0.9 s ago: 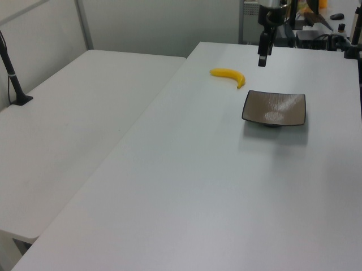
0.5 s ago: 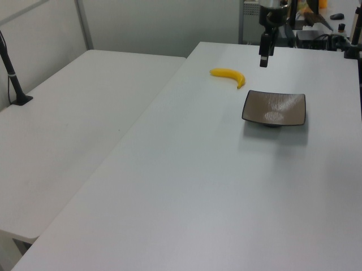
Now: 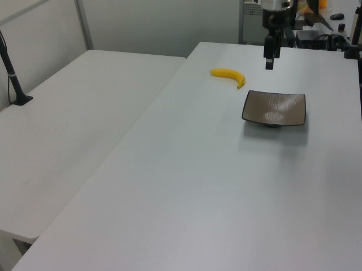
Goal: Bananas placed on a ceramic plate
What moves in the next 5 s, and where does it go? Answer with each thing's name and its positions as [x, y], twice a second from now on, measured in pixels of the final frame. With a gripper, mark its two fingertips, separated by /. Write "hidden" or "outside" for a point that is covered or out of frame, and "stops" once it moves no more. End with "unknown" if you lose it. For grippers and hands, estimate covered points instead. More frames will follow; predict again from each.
yellow banana: [231, 75] [231, 75] [231, 75] [231, 75] [231, 75] [231, 75] [231, 74] [230, 74] [229, 72] [237, 68] [251, 66]
gripper: [276, 59]/[269, 69] [267, 54]/[259, 64] [257, 45]/[245, 53] [253, 46]/[239, 53] [249, 52]/[235, 58] [250, 61]/[235, 67] [245, 72]/[231, 77] [237, 76]/[232, 78] [234, 71]/[230, 74] [245, 68]/[241, 71] [259, 64]/[256, 67]

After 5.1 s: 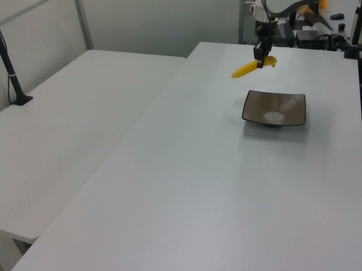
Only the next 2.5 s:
yellow banana: [255, 66] [274, 77] [279, 105] [275, 107] stops
gripper: [263, 65]/[260, 68] [282, 74]/[279, 77] [284, 69]/[278, 79] [277, 59]/[271, 68] [264, 59]/[258, 70] [258, 66]/[253, 78]

